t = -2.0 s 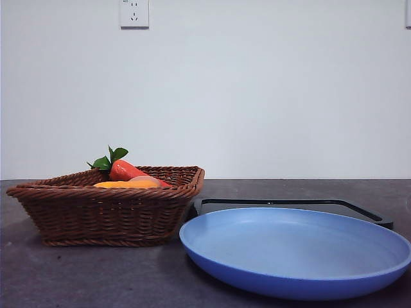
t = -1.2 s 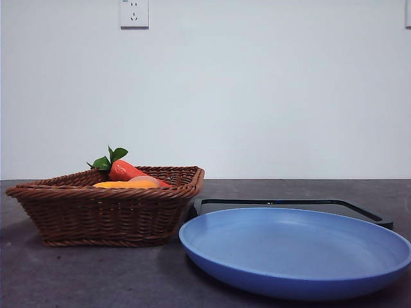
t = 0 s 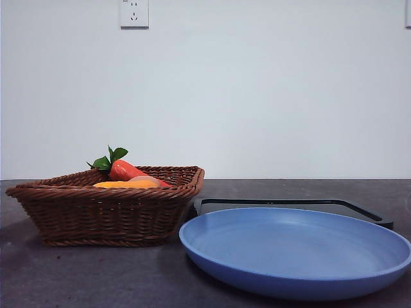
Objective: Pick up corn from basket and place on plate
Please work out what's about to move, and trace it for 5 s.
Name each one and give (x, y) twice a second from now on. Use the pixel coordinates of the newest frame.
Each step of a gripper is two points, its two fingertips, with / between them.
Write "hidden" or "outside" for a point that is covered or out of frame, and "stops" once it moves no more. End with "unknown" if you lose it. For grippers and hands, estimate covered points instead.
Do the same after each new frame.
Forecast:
blue plate: (295, 252) (295, 252) (296, 252) (304, 249) (353, 197) (368, 150) (367, 148) (347, 152) (304, 163) (287, 136) (290, 145)
orange-yellow corn cob: (125, 194) (125, 194) (125, 194) (125, 194) (125, 194) (125, 194) (125, 194) (155, 160) (219, 89) (255, 108) (299, 136)
left gripper: outside outside outside outside (23, 95)/(58, 64) (96, 148)/(135, 137) (111, 202)/(150, 200) (146, 168)/(182, 164) (212, 93)/(252, 84) (249, 112)/(292, 106) (262, 108)/(303, 83)
right gripper: outside (364, 193)/(400, 213) (364, 247)/(379, 255) (374, 242)/(385, 251) outside outside outside outside (365, 167)/(372, 174) (353, 137)/(359, 144) (357, 142)/(364, 149)

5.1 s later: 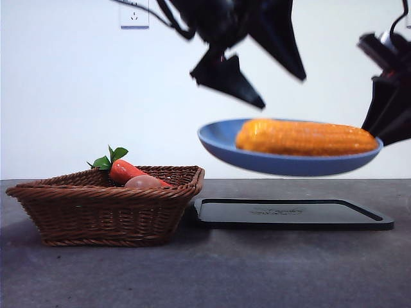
blue plate: (290, 147) (292, 174) (287, 201) stops
orange-yellow corn cob: (305, 139) (300, 169) (294, 194) stops
left gripper: (263, 107)/(304, 79) (243, 70)/(281, 35) (238, 71)/(275, 36) (238, 70)/(275, 36) (240, 68)/(273, 38) (250, 59)/(259, 50) (270, 38)/(274, 34) outside outside outside outside
right gripper: (358, 144)/(365, 150) (351, 170)/(357, 177) (343, 196)/(351, 203) (348, 157)/(368, 173) (381, 33)/(403, 51) outside outside outside outside outside outside

